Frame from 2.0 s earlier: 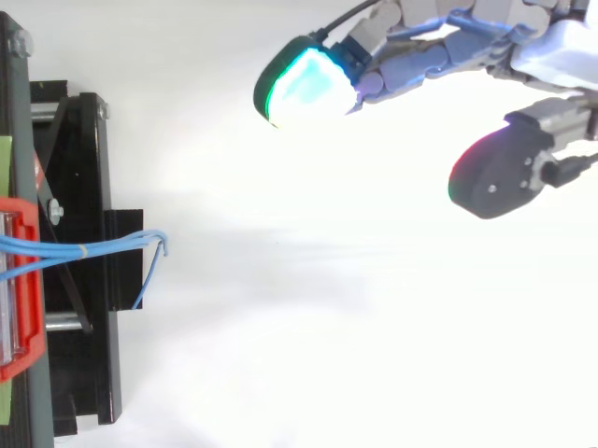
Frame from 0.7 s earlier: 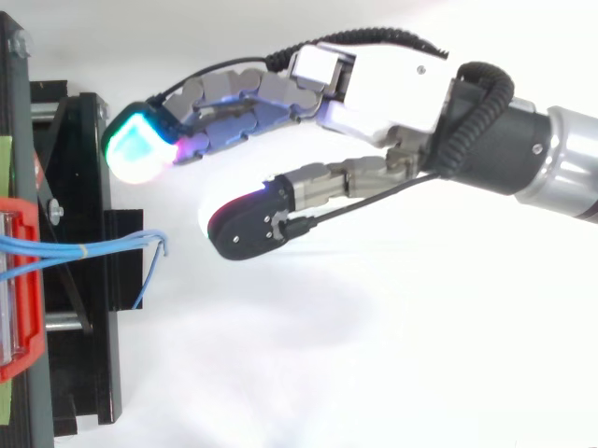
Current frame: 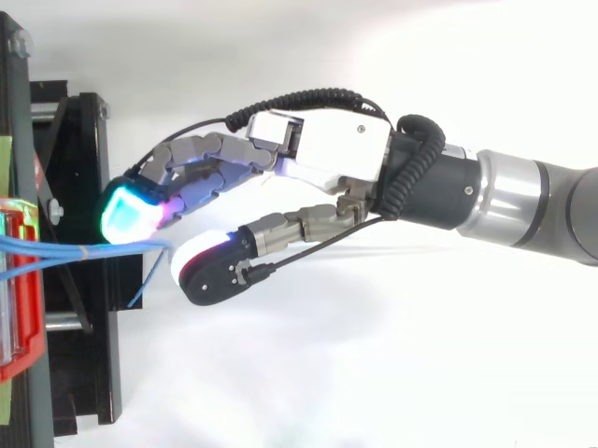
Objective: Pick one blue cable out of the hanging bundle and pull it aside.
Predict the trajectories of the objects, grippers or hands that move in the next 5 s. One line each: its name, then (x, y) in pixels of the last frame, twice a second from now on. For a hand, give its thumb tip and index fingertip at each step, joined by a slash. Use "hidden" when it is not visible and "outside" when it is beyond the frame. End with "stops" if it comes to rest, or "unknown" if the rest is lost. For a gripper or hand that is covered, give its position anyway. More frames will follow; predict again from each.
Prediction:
blue cable: (95, 250) (98, 263) (103, 273) (104, 269) (106, 264) (107, 250) (112, 215) (121, 214) (124, 204) (121, 187) (125, 176)
blue cable with yellow tie: (105, 254) (107, 270) (110, 284) (112, 277) (114, 270) (117, 256) (121, 219) (133, 223) (139, 214) (138, 197) (136, 187)
blue cable: (90, 256) (92, 268) (95, 285) (95, 281) (95, 277) (95, 273) (93, 236) (94, 243) (94, 240) (91, 236) (87, 243)
robot hand with glowing fingertips: (178, 273)/(121, 237) (155, 315)/(116, 285) (143, 347)/(110, 318) (128, 341)/(101, 316) (112, 334)/(93, 314) (101, 319)/(83, 308) (93, 277)/(77, 271) (90, 257)/(90, 274) (91, 239)/(99, 267) (97, 228)/(103, 253) (96, 204)/(107, 243)

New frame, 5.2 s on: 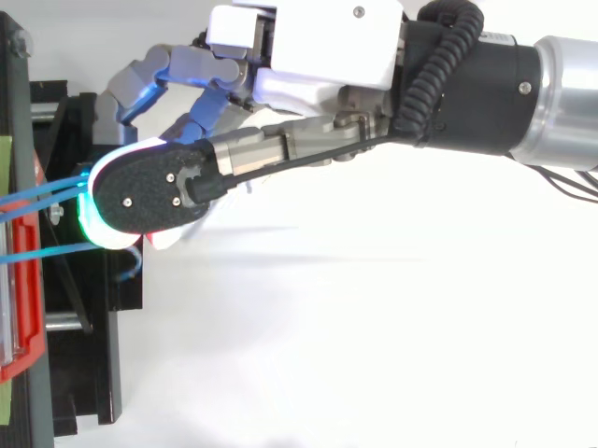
blue cable: (126, 172) (129, 176) (132, 191) (131, 195) (130, 191) (128, 186) (128, 168) (128, 160) (127, 151) (130, 137) (133, 123)
blue cable with yellow tie: (136, 183) (146, 187) (146, 200) (141, 205) (138, 200) (136, 194) (136, 181) (133, 175) (129, 169) (126, 159) (121, 157)
robot hand with glowing fingertips: (95, 194)/(108, 239) (109, 224)/(108, 240) (123, 213)/(129, 247) (133, 226)/(132, 251) (126, 220)/(125, 245) (115, 212)/(114, 239) (107, 206)/(107, 229) (104, 194)/(105, 220) (102, 182)/(103, 212) (99, 170)/(103, 200) (99, 158)/(104, 189)

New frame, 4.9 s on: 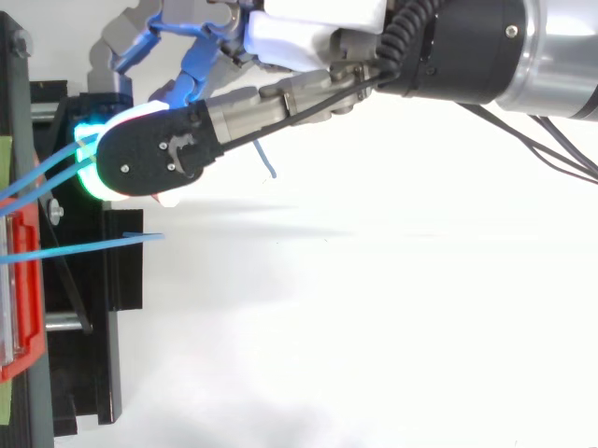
blue cable: (133, 126) (134, 112) (135, 99) (136, 88) (137, 92) (140, 110) (142, 131) (140, 157) (139, 187) (141, 191) (144, 194)
blue cable with yellow tie: (123, 151) (112, 183) (101, 214) (97, 234) (115, 219) stops
blue cable: (88, 247) (88, 253) (88, 259) (90, 263) (96, 259) stops
robot hand with glowing fingertips: (97, 160)/(104, 191) (106, 153)/(105, 180) (115, 146)/(106, 169) (122, 142)/(107, 160) (126, 150)/(114, 161) (136, 135)/(130, 157) (134, 113)/(143, 153) (136, 143)/(143, 173) (139, 181)/(144, 200) (149, 209)/(141, 207) (147, 219)/(139, 212)

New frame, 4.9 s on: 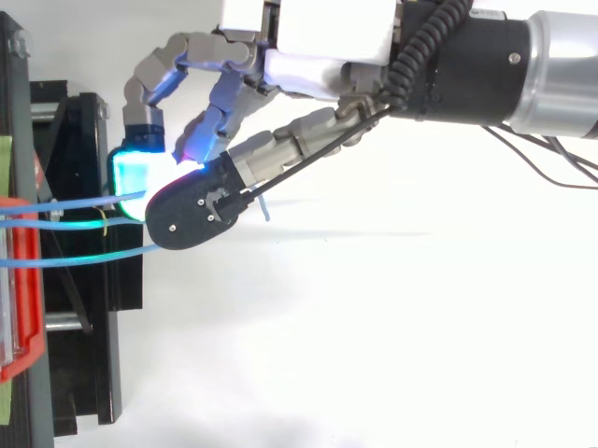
blue cable: (144, 194) (145, 192) (153, 196) (173, 205) (210, 215) (205, 229) (200, 237) (201, 237) (200, 232) stops
blue cable with yellow tie: (112, 221) (112, 221) (112, 222) (112, 224) (112, 244) stops
robot hand with glowing fingertips: (148, 218)/(139, 212) (146, 221)/(139, 210) (166, 228)/(159, 213) (213, 236)/(206, 220) (298, 245)/(272, 225) (301, 265)/(275, 246) (298, 270)/(272, 255) (296, 270)/(274, 259) (294, 265)/(279, 259) (293, 262)/(284, 260) (294, 267)/(285, 262)

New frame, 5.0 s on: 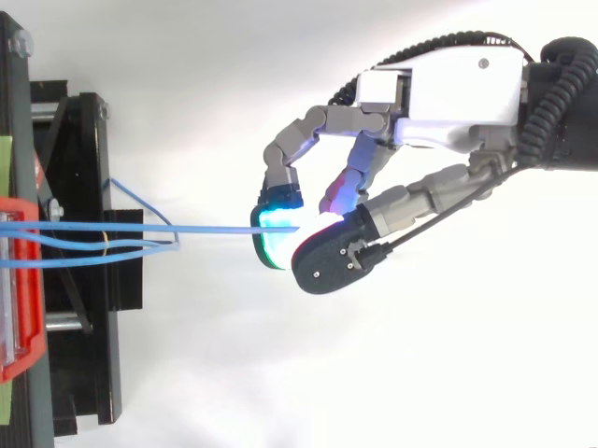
blue cable: (199, 230) (204, 237) (200, 244) (197, 251) (195, 244) (191, 242) (195, 218) (198, 194) (196, 175) (187, 138) (196, 133)
robot hand with glowing fingertips: (293, 266)/(284, 261) (309, 279)/(301, 271) (306, 291)/(295, 281) (302, 302)/(290, 291) (294, 275)/(286, 281) (279, 247)/(274, 261) (267, 209)/(274, 239) (269, 192)/(275, 225) (264, 148)/(268, 197) (253, 109)/(261, 143) (253, 124)/(262, 136)

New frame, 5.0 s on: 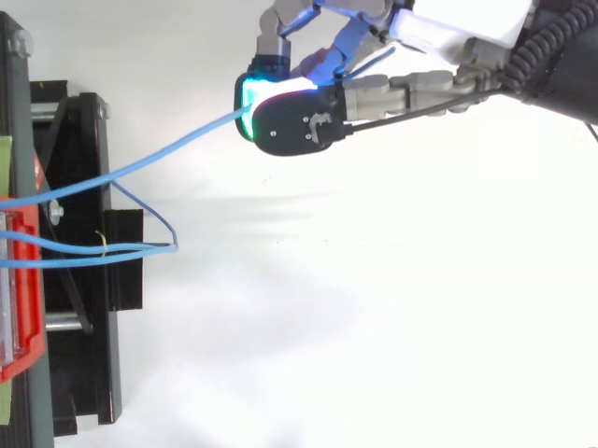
blue cable: (196, 133) (199, 142) (197, 139) (196, 151) (197, 186) (197, 203) (197, 201) (197, 200) stops
robot hand with glowing fingertips: (253, 124)/(262, 136) (257, 143)/(257, 139) (249, 86)/(257, 131) (246, 111)/(254, 133) (251, 148)/(257, 168) (256, 164)/(261, 180) (258, 165)/(261, 181) (261, 177)/(261, 181) (261, 187)/(261, 181) (261, 194)/(261, 184) (263, 201)/(261, 189)

